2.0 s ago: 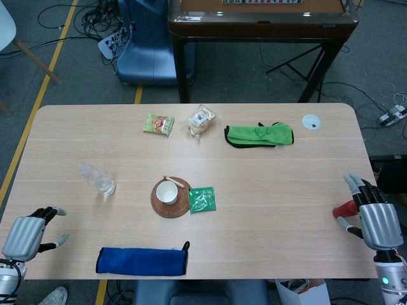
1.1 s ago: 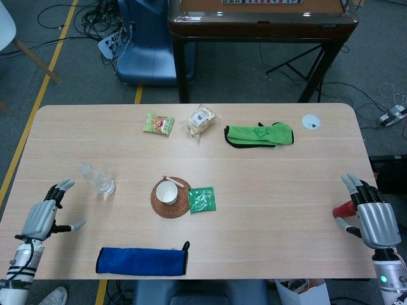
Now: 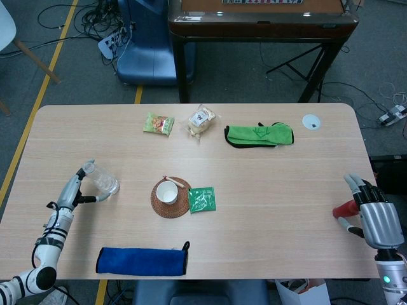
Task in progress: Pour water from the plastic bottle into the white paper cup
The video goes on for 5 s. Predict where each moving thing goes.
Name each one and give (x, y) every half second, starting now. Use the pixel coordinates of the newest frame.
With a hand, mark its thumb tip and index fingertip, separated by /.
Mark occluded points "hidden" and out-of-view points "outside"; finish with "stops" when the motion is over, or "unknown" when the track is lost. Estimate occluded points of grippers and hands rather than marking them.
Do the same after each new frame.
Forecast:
clear plastic bottle: (103, 179) (104, 179) (104, 179) (105, 179) (108, 180) (112, 184) (119, 187) (126, 191) (129, 190) (127, 188) (123, 187)
left hand: (109, 193)/(94, 161) (113, 187)/(95, 157) (114, 185)/(94, 156) (118, 186)/(100, 158) (120, 186)/(109, 167) (124, 188)/(114, 174) (132, 193)/(123, 179) (134, 198)/(128, 182) (132, 202)/(129, 181) (128, 201)/(128, 180) (125, 200)/(129, 179)

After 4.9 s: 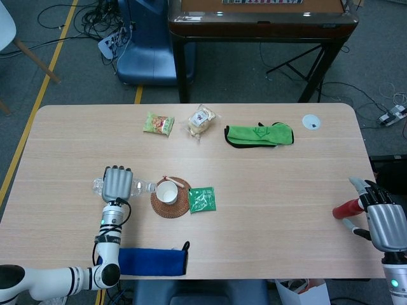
clear plastic bottle: (123, 187) (123, 186) (120, 184) (120, 184) (120, 184) (119, 184) (120, 186) (127, 190) (131, 187) (120, 181) (111, 182)
left hand: (125, 200)/(128, 179) (126, 199)/(131, 178) (125, 198)/(132, 177) (127, 198)/(133, 177) (127, 198)/(133, 177) (126, 198)/(131, 178) (126, 200)/(132, 179) (132, 201)/(134, 181) (138, 196)/(134, 178) (134, 185)/(123, 172) (124, 184)/(113, 171)

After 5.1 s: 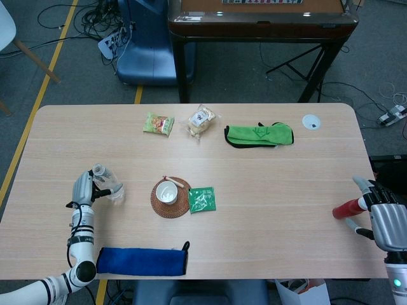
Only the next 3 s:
left hand: (122, 184)/(111, 172) (120, 190)/(109, 176) (119, 193)/(103, 169) (115, 196)/(98, 166) (99, 204)/(83, 168) (77, 222)/(72, 180) (66, 237)/(66, 207)

